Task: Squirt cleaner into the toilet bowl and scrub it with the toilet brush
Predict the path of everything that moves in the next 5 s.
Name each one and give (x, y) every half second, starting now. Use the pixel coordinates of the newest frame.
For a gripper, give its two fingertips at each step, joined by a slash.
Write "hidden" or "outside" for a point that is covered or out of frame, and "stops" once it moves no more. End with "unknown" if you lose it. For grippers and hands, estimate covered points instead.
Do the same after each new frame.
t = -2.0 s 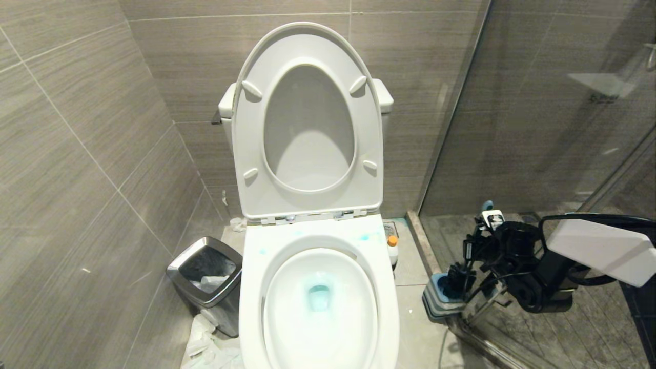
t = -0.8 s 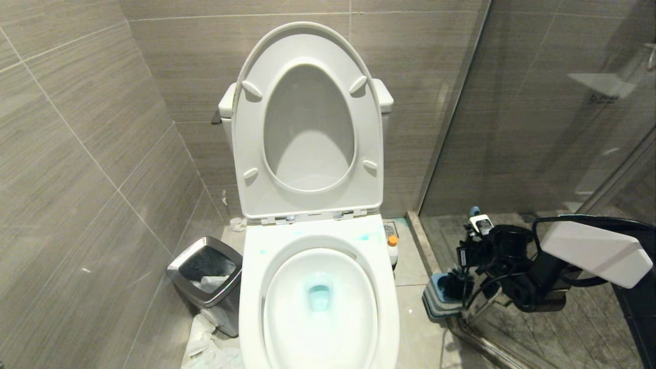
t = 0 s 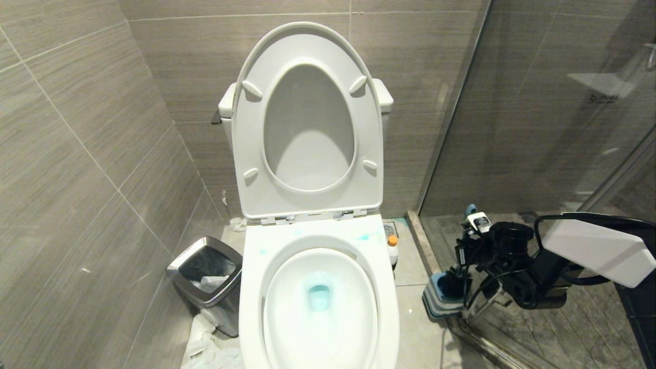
white toilet lid: (308, 119) (308, 119) (306, 110) (305, 100) (303, 90) stops
white toilet seat: (309, 125) (309, 125) (307, 116) (306, 105) (304, 95) stops
chrome flush lever: (216, 119) (216, 119) (210, 110) (203, 101) (196, 91) stops
robot's right gripper: (461, 239)/(465, 238) (460, 240)/(465, 239) (455, 239)/(460, 238) (455, 238)/(460, 237) (456, 236)/(460, 235) (450, 239)/(470, 233) (455, 257)/(486, 248) (481, 261)/(523, 250) (534, 232)/(561, 227) (613, 221)/(614, 220) outside

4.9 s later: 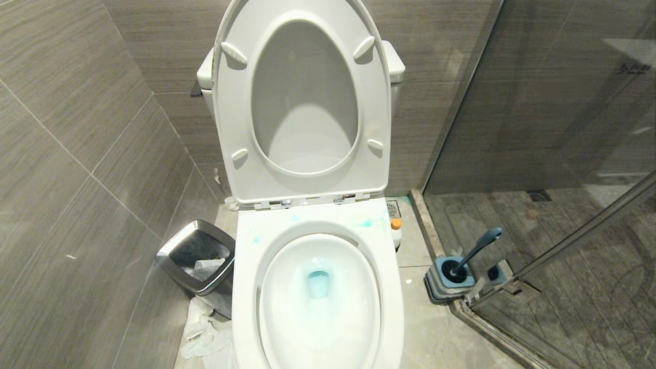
robot's left gripper: outside outside outside outside outside outside outside outside outside (119, 27)/(120, 27) (161, 54)/(162, 54)

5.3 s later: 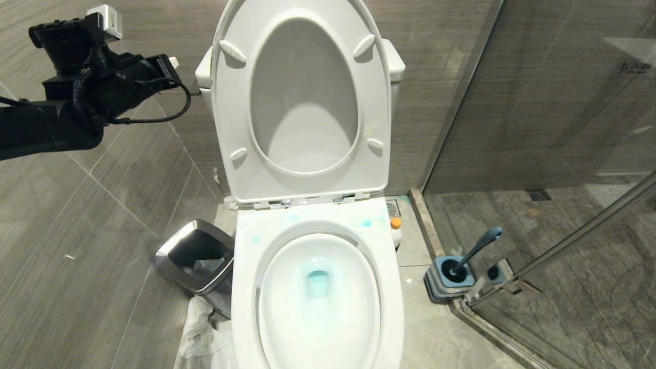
robot's left gripper: (175, 60)/(176, 60) (188, 68)/(189, 68) (197, 82)/(198, 82) (208, 95)/(209, 95) (211, 109)/(212, 109) (213, 123)/(214, 123) (212, 121)/(213, 121) (200, 101)/(201, 101) (161, 41)/(162, 41) outside outside

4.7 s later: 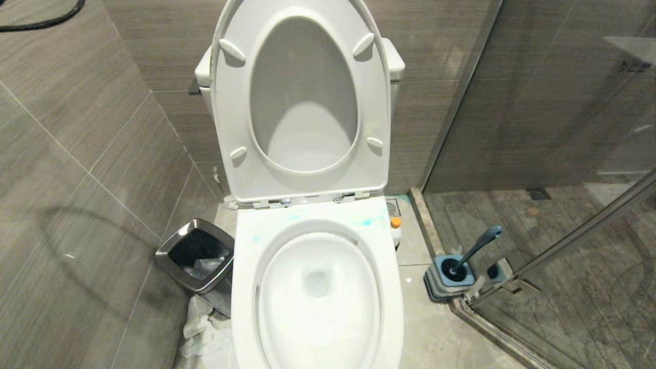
white toilet lid: (303, 90) (303, 90) (303, 90) (303, 90) (303, 90) (303, 90) (303, 90) (303, 90) (303, 89) (305, 96) (311, 149)
white toilet seat: (304, 95) (304, 95) (304, 95) (304, 95) (304, 95) (304, 95) (304, 95) (304, 95) (304, 95) (306, 103) (311, 163)
robot's left gripper: outside outside outside outside (178, 21)/(179, 21) (190, 44)/(191, 44) (207, 48)/(208, 47) (219, 60)/(219, 59) (226, 66)/(227, 66) (235, 92)/(235, 92) (238, 157)/(239, 157)

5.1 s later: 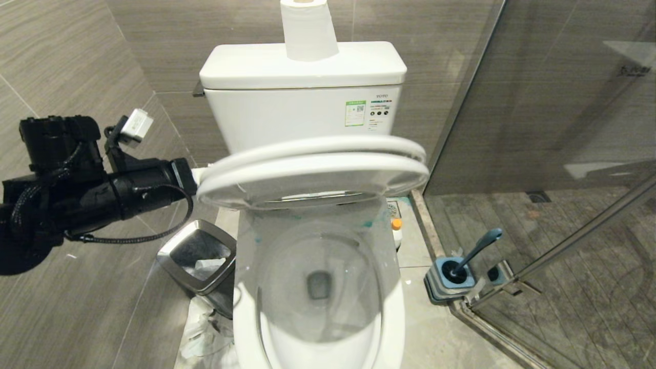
blue toilet brush: (472, 257) (472, 257) (472, 257) (472, 257) (470, 259) (466, 266) (462, 272) stops
white toilet lid: (313, 166) (315, 226) (315, 234) (315, 239) (316, 242) (317, 244) (318, 246) (319, 248) (319, 255) (320, 271) (321, 286)
white toilet seat: (313, 181) (315, 242) (315, 253) (315, 260) (316, 266) (318, 266) (319, 266) (320, 268) (320, 271) (320, 281) (321, 293)
chrome flush lever: (195, 89) (195, 89) (195, 89) (195, 89) (197, 93) (207, 107) (216, 121) (221, 128) stops
robot's left gripper: (236, 175)/(237, 175) (222, 215)/(223, 214) (198, 205)/(199, 205) (184, 211)/(185, 211) (173, 223)/(174, 223) (182, 214)/(183, 214) (196, 213)/(198, 213) (238, 188)/(239, 188) (259, 245)/(260, 245) (261, 271)/(262, 271) (254, 275)/(255, 276)

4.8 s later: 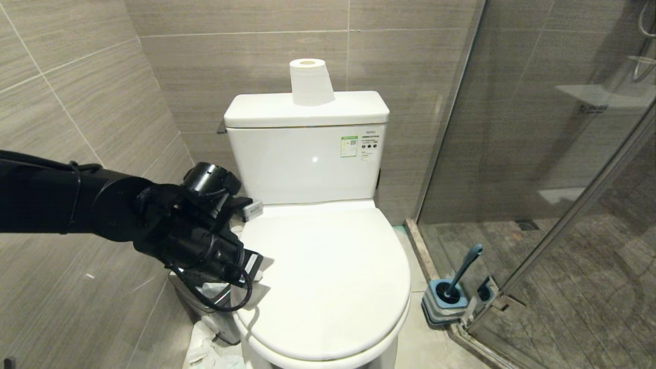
white toilet lid: (321, 283) (322, 291) (322, 296) stops
robot's left gripper: (256, 275)/(257, 275) (250, 283)/(251, 284) (249, 287)/(250, 287) (252, 290)/(253, 290) (255, 299)/(256, 299) (256, 292)/(257, 292) (239, 249)/(240, 249) (185, 216)/(186, 217) (47, 177)/(49, 177) outside outside

